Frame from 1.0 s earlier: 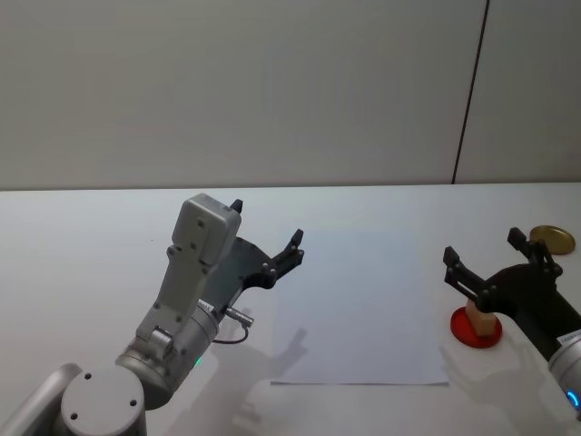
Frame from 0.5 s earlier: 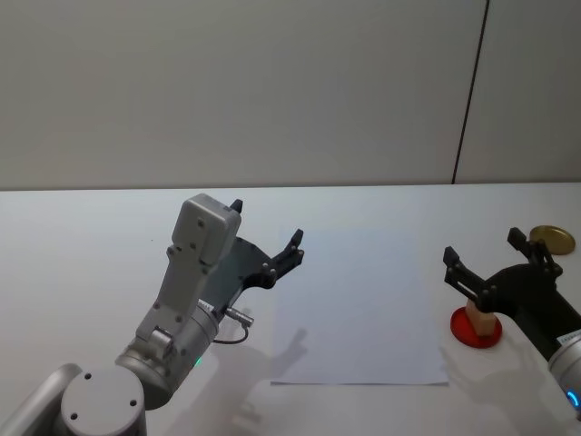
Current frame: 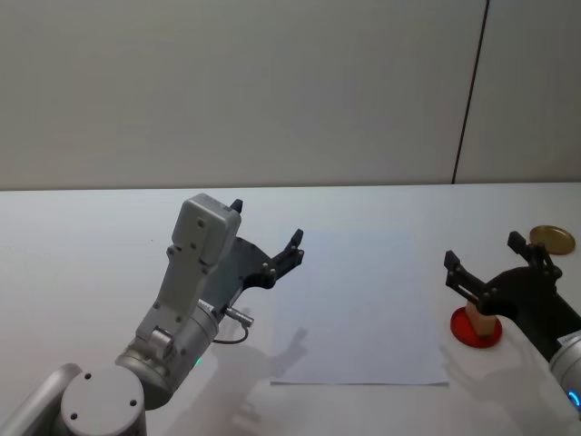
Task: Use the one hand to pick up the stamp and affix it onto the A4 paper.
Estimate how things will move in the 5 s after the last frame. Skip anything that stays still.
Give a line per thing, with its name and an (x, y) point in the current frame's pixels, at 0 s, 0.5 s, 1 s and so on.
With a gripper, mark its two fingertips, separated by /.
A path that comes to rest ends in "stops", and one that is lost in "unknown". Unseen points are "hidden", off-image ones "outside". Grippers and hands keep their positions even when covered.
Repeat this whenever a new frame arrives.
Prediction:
wooden stamp: (480, 314) (480, 314) (480, 314) (480, 314) (480, 314) (466, 306) (432, 298) (393, 308) (379, 322) (376, 328) (373, 333)
robot's right gripper: (446, 260)/(506, 240) (452, 285)/(508, 267) (451, 308)/(505, 292) (452, 319)/(494, 306) (463, 311)/(482, 305) (459, 303)/(471, 299) (417, 291)/(428, 286) (377, 306)/(388, 300) (366, 325)/(376, 319) (363, 334)/(373, 328) (363, 334)/(373, 328)

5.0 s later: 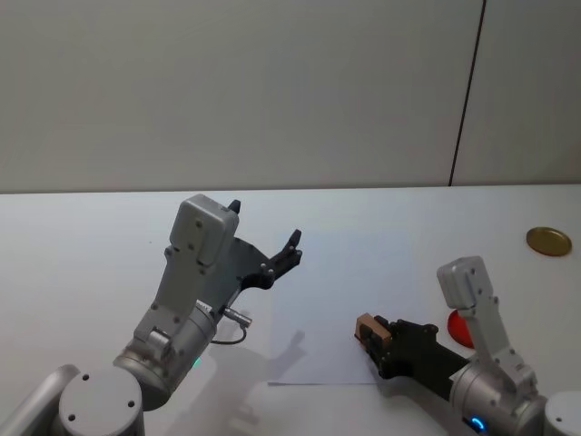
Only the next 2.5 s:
wooden stamp: (373, 333) (395, 299) (438, 280) (464, 293) (472, 302) (476, 310)
robot's right gripper: (363, 334)/(373, 328) (385, 296)/(396, 291) (430, 277)/(442, 272) (454, 289)/(466, 284) (462, 303)/(474, 299) (455, 309)/(485, 297)

